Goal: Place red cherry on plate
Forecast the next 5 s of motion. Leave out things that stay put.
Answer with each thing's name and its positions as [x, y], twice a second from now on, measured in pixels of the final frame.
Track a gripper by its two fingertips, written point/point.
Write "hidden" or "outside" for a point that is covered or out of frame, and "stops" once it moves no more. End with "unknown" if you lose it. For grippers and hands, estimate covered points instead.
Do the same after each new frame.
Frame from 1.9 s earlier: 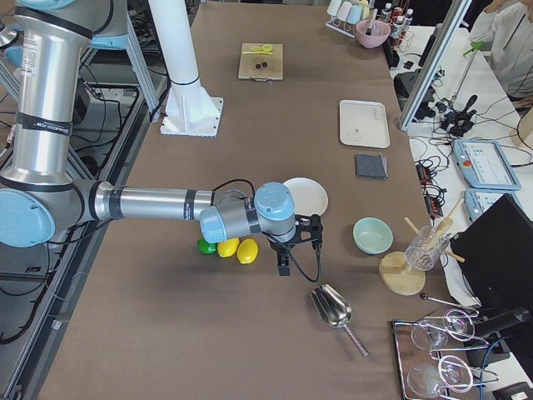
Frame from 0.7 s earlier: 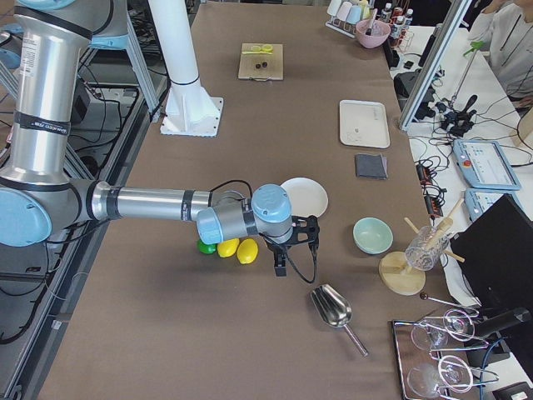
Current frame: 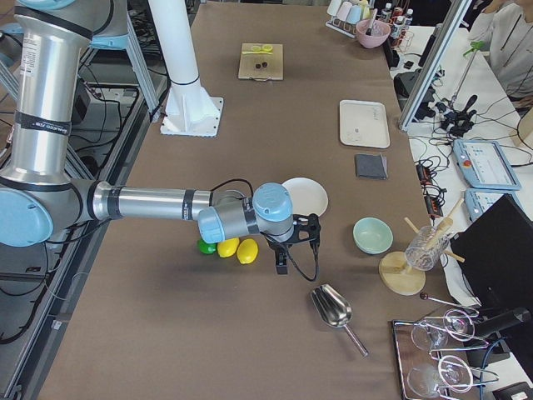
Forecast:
round white plate: [303, 198] [303, 198] [303, 198] [303, 198] [303, 198] [303, 198] [303, 198] [304, 195] [303, 182] [295, 152] [286, 132]
robot's left gripper: outside outside outside outside outside outside outside outside outside [297, 8]/[296, 13] [287, 35]/[290, 41]
robot's right gripper: [284, 239]/[284, 267] [283, 239]/[284, 268] [283, 237]/[284, 264] [286, 219]/[292, 243] [307, 207]/[313, 229] [307, 205]/[313, 227] [304, 207]/[311, 226] [306, 215]/[308, 219] [310, 202]/[310, 203] [297, 157]/[297, 158] [286, 134]/[286, 134]

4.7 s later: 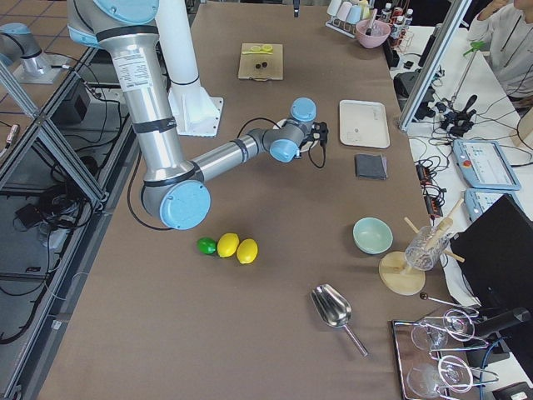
round white plate: [290, 137] [282, 127] [276, 118] stops
dark red cherry: [265, 64] [265, 64] [265, 64] [265, 64] [265, 64] [266, 65] [269, 67] [271, 70] [279, 84] [282, 96] [284, 109]
dark red cherry: [258, 66] [258, 66] [258, 66] [258, 66] [258, 66] [259, 68] [262, 72] [265, 76] [272, 91] [276, 102] [279, 114]
robot's left gripper: [294, 21]/[295, 26] [279, 45]/[283, 50] [270, 54]/[273, 61] [268, 56]/[270, 62] [266, 58]/[268, 64] [264, 61]/[265, 66] [265, 65]/[266, 66] [274, 72]/[275, 73] [280, 85]/[280, 85] [279, 95]/[280, 95] [277, 99]/[278, 102]
robot's right gripper: [291, 141]/[291, 142] [284, 131]/[284, 132] [278, 130]/[278, 131] [274, 129]/[274, 130] [277, 124]/[277, 130] [283, 117]/[282, 134] [291, 116]/[290, 134] [306, 122]/[305, 141] [311, 131]/[310, 151] [316, 151]/[317, 171] [315, 173]/[317, 194]

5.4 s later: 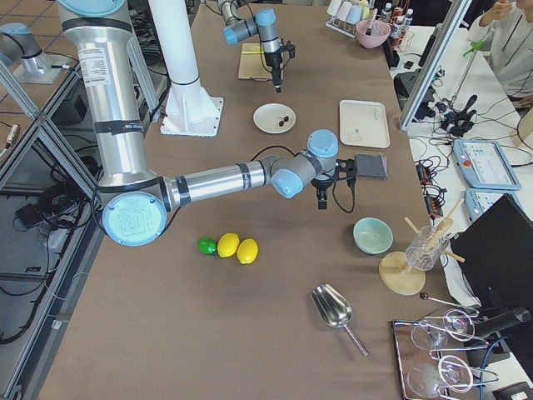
robot's left gripper: [279, 87]/[279, 94] [296, 60]/[292, 68] [307, 14]/[301, 22] outside outside outside outside stops
robot's right gripper: [319, 182]/[321, 204] [323, 198]/[324, 221] [317, 223]/[320, 249] [311, 239]/[314, 268] [308, 248]/[311, 277] [308, 248]/[311, 277] [306, 248]/[310, 277] [306, 244]/[310, 273] [308, 238]/[312, 266] stops

